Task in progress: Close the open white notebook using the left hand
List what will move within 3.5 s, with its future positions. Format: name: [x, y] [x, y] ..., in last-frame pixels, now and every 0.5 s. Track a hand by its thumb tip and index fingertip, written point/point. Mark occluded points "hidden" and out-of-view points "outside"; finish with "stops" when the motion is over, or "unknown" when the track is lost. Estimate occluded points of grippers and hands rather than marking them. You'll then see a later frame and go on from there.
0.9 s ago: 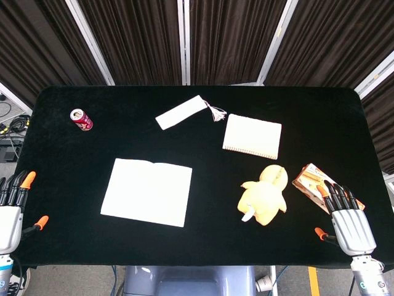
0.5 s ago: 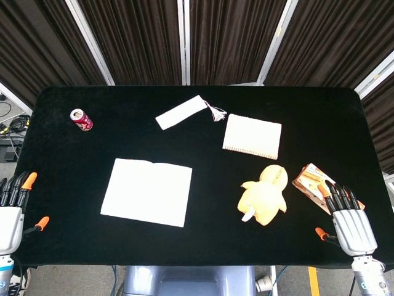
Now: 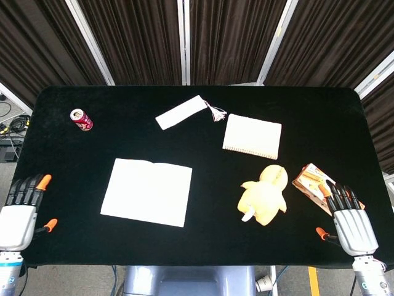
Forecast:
white softcover notebook: [147, 192] [147, 192] [147, 192] [147, 192] [148, 191] [150, 189] [156, 181] [165, 185]
left robot hand: [55, 220]/[49, 176] [86, 223]/[93, 182] [104, 219]/[116, 182] [113, 217]/[126, 184] [116, 215]/[128, 183] [117, 212]/[130, 179] [120, 203]/[136, 175] [132, 200]/[150, 178]

